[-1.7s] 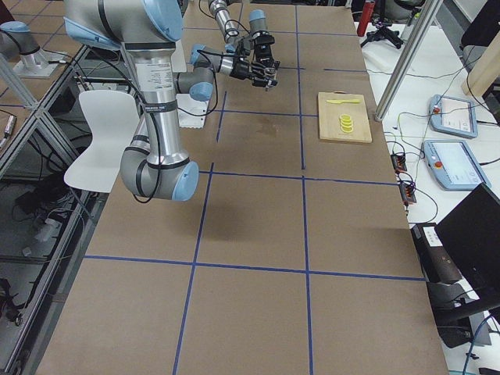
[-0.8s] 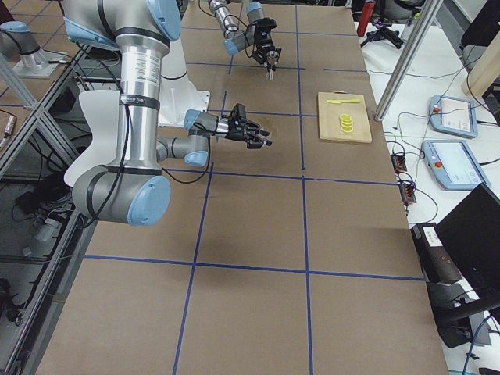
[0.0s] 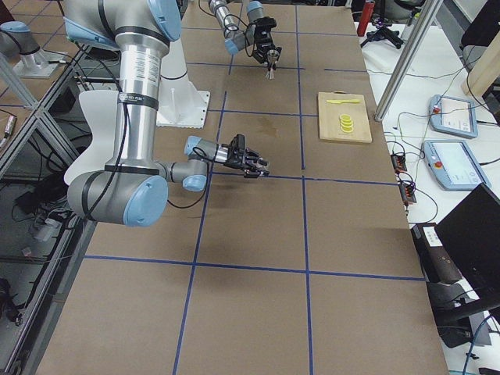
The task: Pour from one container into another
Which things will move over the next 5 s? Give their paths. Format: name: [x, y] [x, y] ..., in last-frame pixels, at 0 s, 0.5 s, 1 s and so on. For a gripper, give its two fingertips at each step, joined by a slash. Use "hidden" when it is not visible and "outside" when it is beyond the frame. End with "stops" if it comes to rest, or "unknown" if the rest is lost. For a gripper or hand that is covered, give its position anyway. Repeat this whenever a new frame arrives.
small clear glass cup: [263, 165] [264, 167] [265, 170] [264, 172] stops
robot's right gripper: [268, 165]/[269, 173] [270, 170]/[270, 178] [270, 170]/[271, 178] [269, 172]/[269, 180] [269, 173]/[269, 181] [269, 173]/[269, 181] [267, 168]/[268, 183] [269, 156]/[270, 171] [274, 138]/[276, 152] [295, 155]/[300, 168] [306, 189]/[314, 204]

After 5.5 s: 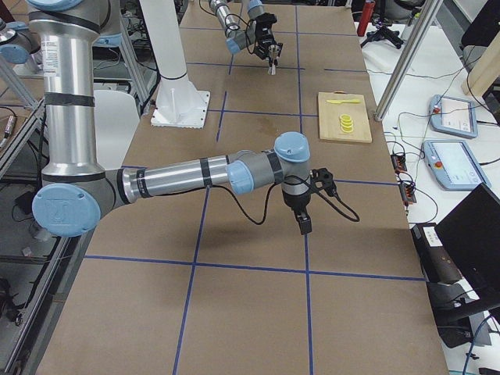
steel jigger: [273, 59] [280, 53] [286, 42] [293, 27] [296, 17] [297, 10] [297, 5] [294, 9] [291, 14] [288, 19] [283, 26]
robot's left gripper: [275, 67]/[271, 68] [280, 62]/[276, 63] [287, 50]/[284, 51] [295, 33]/[292, 34] [303, 17]/[301, 18] [303, 7]/[302, 9] [299, 8]/[298, 9] [298, 7]/[298, 8] [293, 17]/[293, 18] [289, 26]/[289, 27] [283, 35]/[283, 37]
robot's right gripper: [293, 213]/[301, 236] [273, 234]/[278, 260] [262, 240]/[264, 267] stops

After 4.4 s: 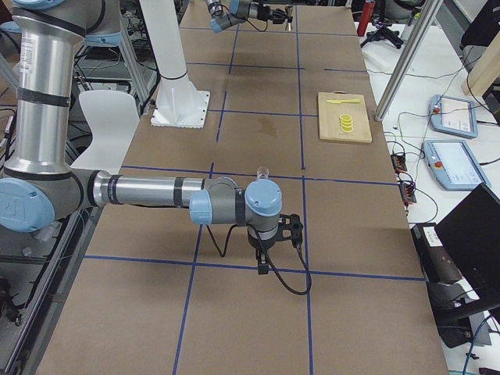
steel jigger: [289, 18] [284, 25] [279, 32] [275, 38] [271, 44] [269, 48] [267, 50] [266, 53] stops
robot's left gripper: [290, 24]/[290, 26] [284, 34]/[284, 36] [279, 38]/[279, 40] [275, 45]/[275, 47] [272, 49]/[272, 51] [269, 53]/[269, 55] [268, 56]/[267, 58] stops

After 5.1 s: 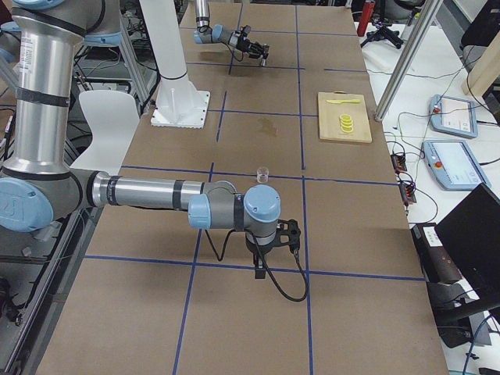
robot's left gripper: [266, 59]/[265, 61] [266, 58]/[265, 61] [266, 57]/[264, 61] [266, 53]/[262, 60] [267, 48]/[264, 55] [268, 39]/[264, 46] [268, 35]/[263, 43] [277, 29]/[269, 37] [285, 23]/[276, 30] [291, 15]/[280, 23] [292, 7]/[282, 15]

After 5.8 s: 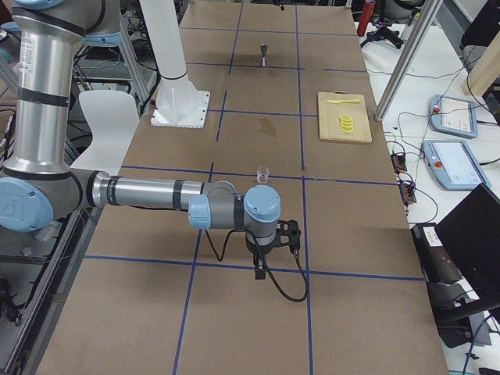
robot's left gripper: [291, 6]/[281, 14] [288, 7]/[280, 15] [287, 6]/[280, 14] [284, 8]/[278, 16] [282, 9]/[275, 17] [280, 9]/[274, 16] [279, 8]/[274, 15] [277, 8]/[272, 15] [276, 8]/[271, 16] [270, 12]/[266, 18] [264, 13]/[261, 17]

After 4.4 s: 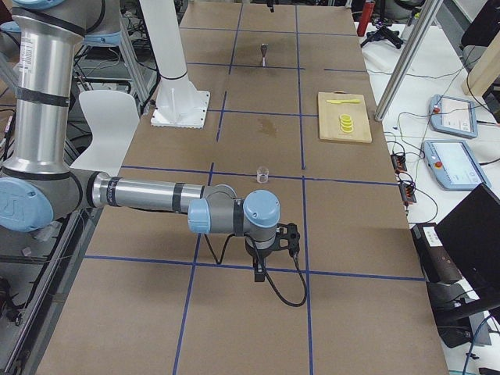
robot's left gripper: [272, 11]/[267, 17] [265, 13]/[261, 18] [263, 12]/[260, 17] [265, 7]/[262, 12] outside/[265, 2] outside stops

